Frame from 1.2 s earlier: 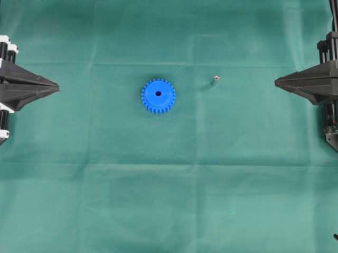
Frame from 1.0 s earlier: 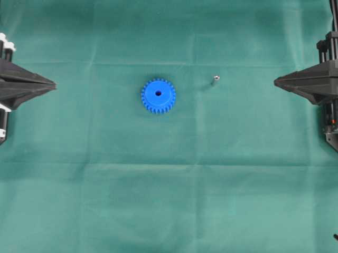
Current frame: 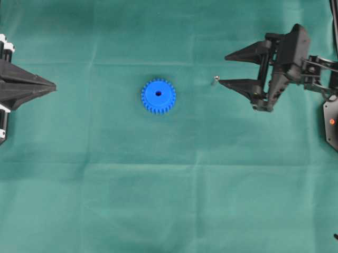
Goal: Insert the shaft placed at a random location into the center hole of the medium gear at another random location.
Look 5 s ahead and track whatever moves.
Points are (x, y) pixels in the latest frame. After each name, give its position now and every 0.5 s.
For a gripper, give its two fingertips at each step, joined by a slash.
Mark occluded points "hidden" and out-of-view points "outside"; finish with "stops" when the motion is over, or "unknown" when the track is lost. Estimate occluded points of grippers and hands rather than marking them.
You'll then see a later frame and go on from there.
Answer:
small metal shaft: (215, 81) (215, 81) (215, 81) (215, 77) (214, 73) (214, 70) (211, 71) (194, 75) (165, 81) (155, 84) (155, 85)
robot's left gripper: (37, 75)/(36, 79) (39, 76)/(38, 80) (40, 77)/(39, 81) (40, 77)/(40, 81) (41, 78)/(40, 81) stops
robot's right gripper: (218, 82)/(224, 56) (209, 85)/(216, 62) (209, 83)/(215, 65) (211, 77)/(212, 73) (210, 74)/(211, 69) (210, 66)/(212, 61) (210, 66)/(211, 62) (185, 76)/(186, 71) (159, 79)/(160, 75) (150, 82)/(150, 78) (149, 83)/(150, 78)

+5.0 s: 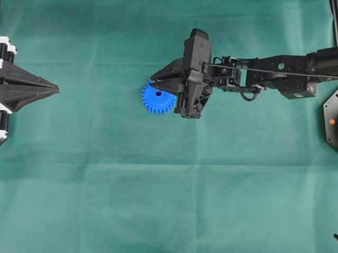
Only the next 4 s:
small metal shaft: (155, 85) (156, 87) (157, 91) (158, 93) stops
robot's right gripper: (149, 83)/(150, 78) (150, 86)/(151, 82) (150, 89)/(151, 85) (151, 92)/(152, 88) (152, 92)/(152, 88) (150, 104)/(154, 77) (149, 98)/(153, 71) (154, 96)/(158, 68) (182, 97)/(185, 69)

